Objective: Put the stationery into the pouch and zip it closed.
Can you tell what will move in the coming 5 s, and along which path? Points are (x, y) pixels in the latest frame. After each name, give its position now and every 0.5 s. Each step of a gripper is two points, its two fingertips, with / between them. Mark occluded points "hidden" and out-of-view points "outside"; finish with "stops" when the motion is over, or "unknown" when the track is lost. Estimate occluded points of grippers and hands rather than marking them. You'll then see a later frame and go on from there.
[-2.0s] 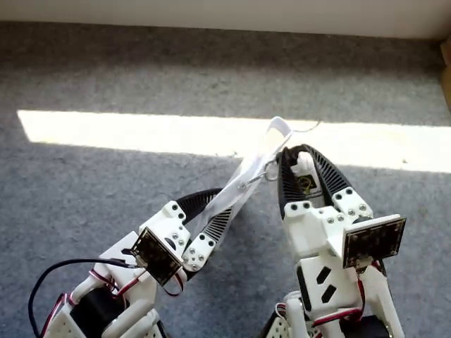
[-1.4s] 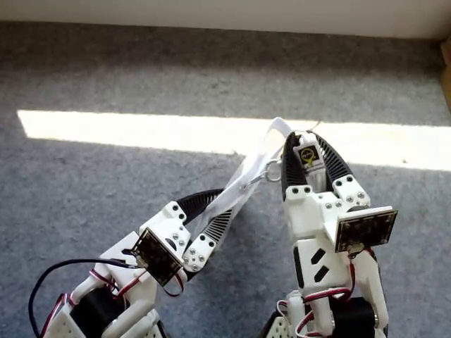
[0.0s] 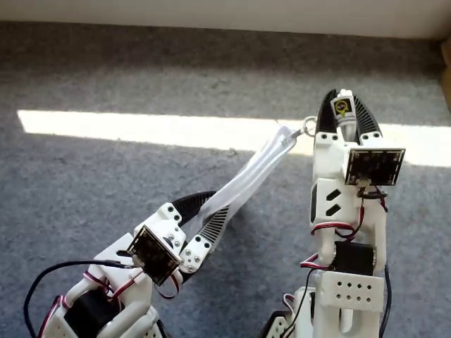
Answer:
translucent white zipper pouch: (239, 185) (241, 183) (237, 182) (219, 165) (201, 162) (175, 179) (148, 200) stops
grey pen with barcode: hidden hidden hidden (215, 177) (205, 178) (180, 182) (151, 187) stops
blue pen: hidden hidden hidden hidden (200, 193) (180, 195) (155, 197) stops
left gripper: (228, 193)/(233, 198) (223, 190)/(230, 195) (214, 187)/(223, 190) (193, 166)/(202, 166) (165, 155)/(195, 157) (115, 144)/(149, 142) (59, 132)/(92, 124) (63, 137)/(79, 134) (72, 147)/(76, 146) (96, 171)/(101, 169) (103, 185)/(108, 184)
right gripper: (335, 89)/(349, 92) (356, 92)/(370, 95) (370, 92)/(386, 96) (311, 122)/(358, 117) (263, 148)/(284, 144) (255, 154)/(267, 149) (256, 154)/(268, 149) (271, 155)/(283, 152) (284, 160)/(295, 158) (284, 181)/(292, 182) (282, 198)/(290, 200)

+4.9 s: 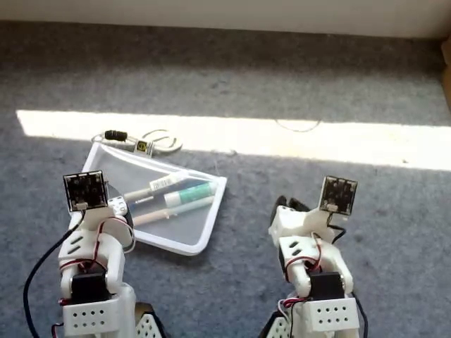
left gripper: (102, 183)/(107, 182) (109, 194)/(114, 193) (115, 204)/(120, 204) (121, 215)/(127, 215) stops
right gripper: (282, 196)/(290, 198) (281, 206)/(289, 208) (280, 216)/(288, 218) (279, 226)/(286, 227) stops

